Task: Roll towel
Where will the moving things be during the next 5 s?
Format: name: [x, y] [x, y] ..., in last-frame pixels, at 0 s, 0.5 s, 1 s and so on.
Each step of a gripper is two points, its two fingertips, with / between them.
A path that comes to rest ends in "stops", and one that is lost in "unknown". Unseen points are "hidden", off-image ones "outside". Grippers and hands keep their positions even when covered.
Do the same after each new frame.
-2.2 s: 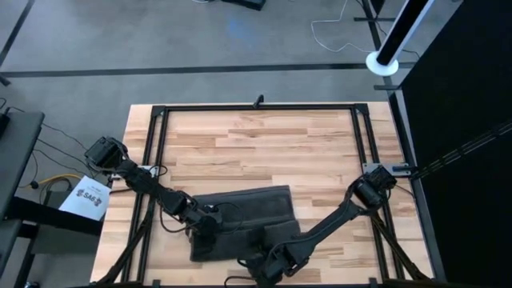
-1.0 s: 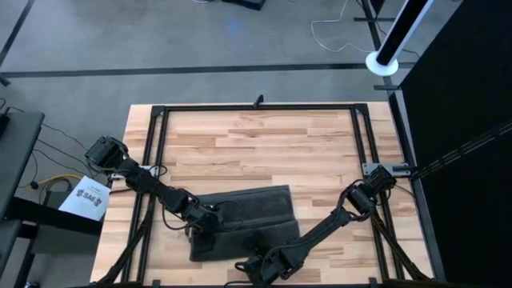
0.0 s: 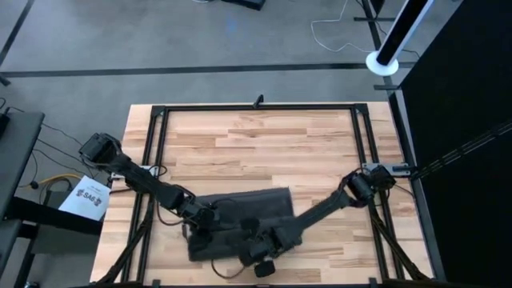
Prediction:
dark gray towel: [242, 224] [242, 223] [242, 223] [242, 222] [243, 223] [244, 224] [244, 225] [243, 223] [241, 222] [237, 220] [231, 217]
left gripper: [214, 226]/[211, 230] [215, 232]/[212, 235] [217, 238]/[213, 241] [218, 244]/[214, 247] [215, 244]/[212, 247] [212, 243]/[210, 247] [209, 242]/[207, 245] [207, 235]/[205, 238] [204, 228]/[202, 232] [202, 225]/[199, 228] [200, 223]/[197, 227]
right gripper: [246, 239]/[248, 242] [242, 233]/[245, 236] [239, 226]/[241, 230] [236, 219]/[238, 223] [238, 219]/[240, 223] [240, 219]/[242, 223] [241, 218]/[243, 222] [241, 211]/[242, 215] [240, 204]/[242, 208] [240, 200]/[241, 203] [239, 197]/[241, 200]

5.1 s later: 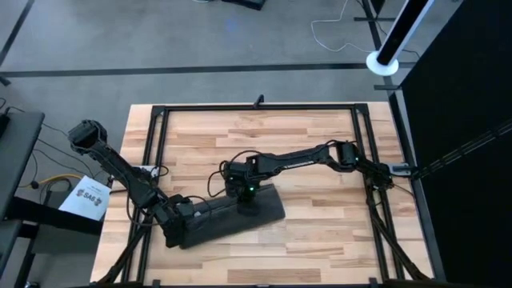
dark gray towel: [230, 217] [230, 217] [230, 218] [230, 216] [233, 234] [229, 230] [226, 227] [222, 224] stops
left gripper: [199, 223]/[197, 226] [199, 223]/[197, 226] [199, 222]/[197, 226] [193, 223]/[190, 226] [190, 237]/[188, 240] [189, 233]/[187, 236] [188, 228]/[185, 231] [186, 224]/[184, 227] [189, 224]/[187, 227] [193, 224]/[190, 227] [194, 223]/[192, 226]
right gripper: [239, 196]/[241, 199] [252, 195]/[254, 198] [256, 197]/[258, 200] [258, 194]/[260, 197] [263, 213]/[265, 216] [261, 210]/[262, 213] [258, 206]/[260, 210] stops

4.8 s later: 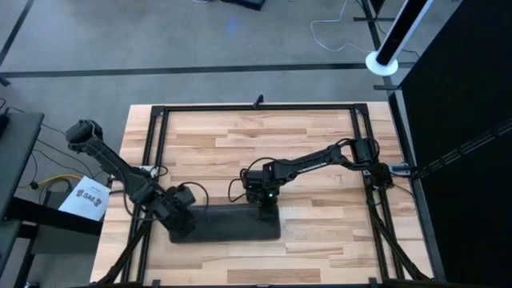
left gripper: [194, 224]/[192, 227] [194, 221]/[191, 225] [193, 221]/[191, 225] [193, 222]/[190, 225] [193, 222]/[190, 225] [192, 222]/[190, 225] [188, 225]/[186, 228] [184, 227]/[182, 230] [181, 229]/[178, 232] [178, 230]/[175, 234] [172, 230]/[170, 233]
right gripper: [259, 203]/[261, 206] [261, 202]/[262, 205] [267, 192]/[269, 195] [258, 189]/[260, 191] [239, 194]/[241, 196] [252, 198]/[254, 201] [256, 200]/[258, 203] [260, 202]/[262, 205] [261, 201]/[263, 204] [262, 201]/[264, 204] [266, 192]/[268, 195]

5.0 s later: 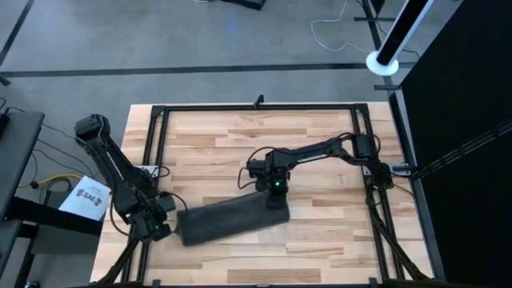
dark gray towel: [233, 218] [234, 218] [234, 214] [242, 203] [251, 190] [257, 183] [257, 184] [258, 182] [258, 179] [259, 176] [259, 174]
left gripper: [172, 230]/[170, 233] [179, 231]/[177, 234] [187, 221]/[184, 224] [195, 205]/[193, 208] [205, 189]/[202, 191] [209, 178]/[207, 181] [216, 194]/[213, 197] [212, 190]/[210, 193] [200, 174]/[199, 176] [189, 158]/[188, 160] [200, 151]/[200, 153]
right gripper: [266, 192]/[268, 195] [266, 188]/[268, 191] [256, 194]/[257, 197] [257, 184]/[258, 187] [261, 170]/[263, 173] [266, 158]/[267, 161] [278, 153]/[279, 156] [294, 150]/[295, 153] [314, 150]/[314, 152] [333, 149]/[333, 152] [339, 152]/[339, 154]

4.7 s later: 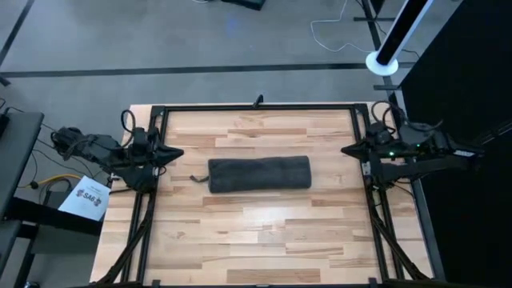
left gripper: [184, 151]/[184, 153] [211, 151]/[211, 153] [202, 149]/[202, 152] [185, 151]/[185, 153] [192, 154]/[192, 156] [202, 156]/[202, 158] stops
right gripper: [341, 149]/[341, 151] [339, 153]/[339, 156] [329, 157]/[329, 159] [323, 151]/[323, 153] [322, 147]/[322, 148] [322, 146]/[322, 148] [322, 146]/[322, 148] [322, 155]/[322, 157] stops

